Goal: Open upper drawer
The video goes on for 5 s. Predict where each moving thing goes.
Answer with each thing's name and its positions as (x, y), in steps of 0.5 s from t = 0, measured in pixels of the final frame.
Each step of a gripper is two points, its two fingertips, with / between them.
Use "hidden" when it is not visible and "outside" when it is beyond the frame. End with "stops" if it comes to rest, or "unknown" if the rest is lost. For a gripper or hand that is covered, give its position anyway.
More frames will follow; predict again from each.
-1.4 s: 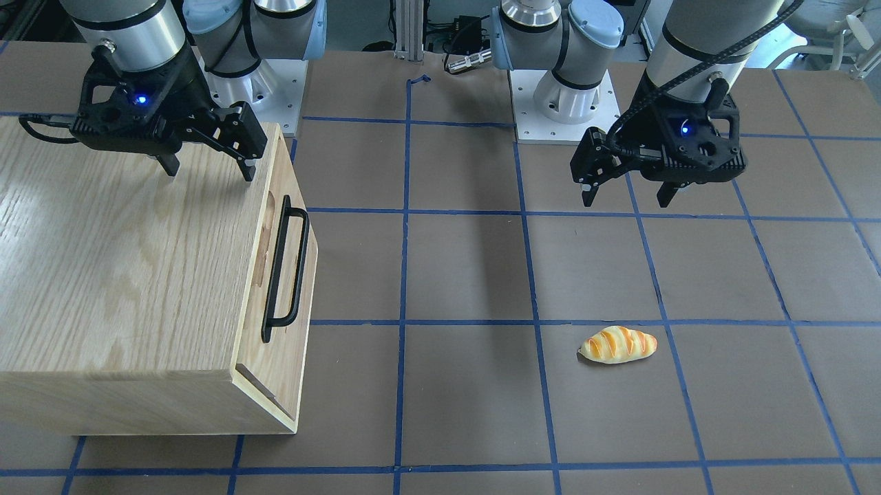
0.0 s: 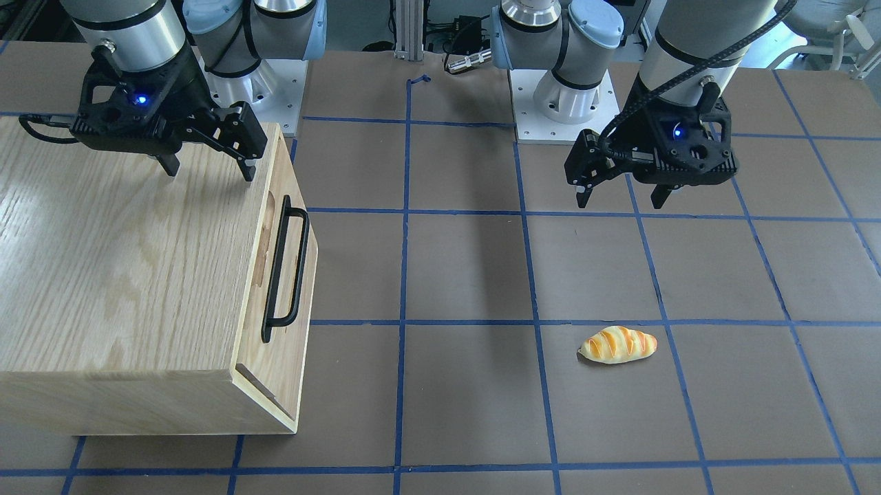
robot's left gripper: (650, 204)/(582, 203) (654, 200)/(586, 200) (620, 224)/(555, 225) (535, 246)/(469, 243) (448, 263)/(380, 256) (396, 280)/(328, 272) (377, 282)/(310, 274) (367, 286)/(301, 279) (359, 285)/(293, 278) (360, 290)/(296, 284) (371, 296)/(306, 289)

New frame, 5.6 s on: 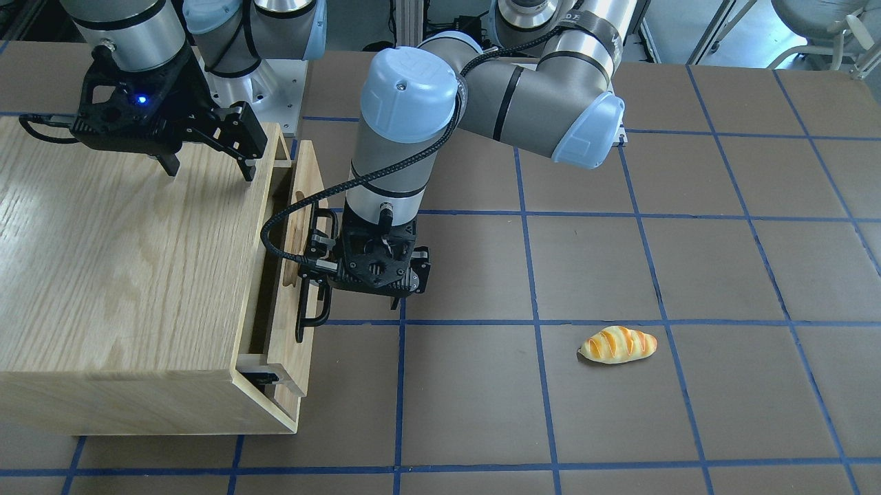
wooden upper drawer with black handle: (285, 268) (294, 270) (302, 271) (312, 275) (320, 278) (323, 278) stops
robot's left gripper: (390, 304)/(325, 296) (409, 311)/(343, 304) (436, 322)/(369, 315) (456, 330)/(389, 322) (480, 333)/(413, 327) (490, 325)/(424, 320) (492, 323)/(425, 318) (502, 314)/(435, 310) (560, 284)/(489, 281) (619, 241)/(548, 243) (670, 221)/(600, 227)

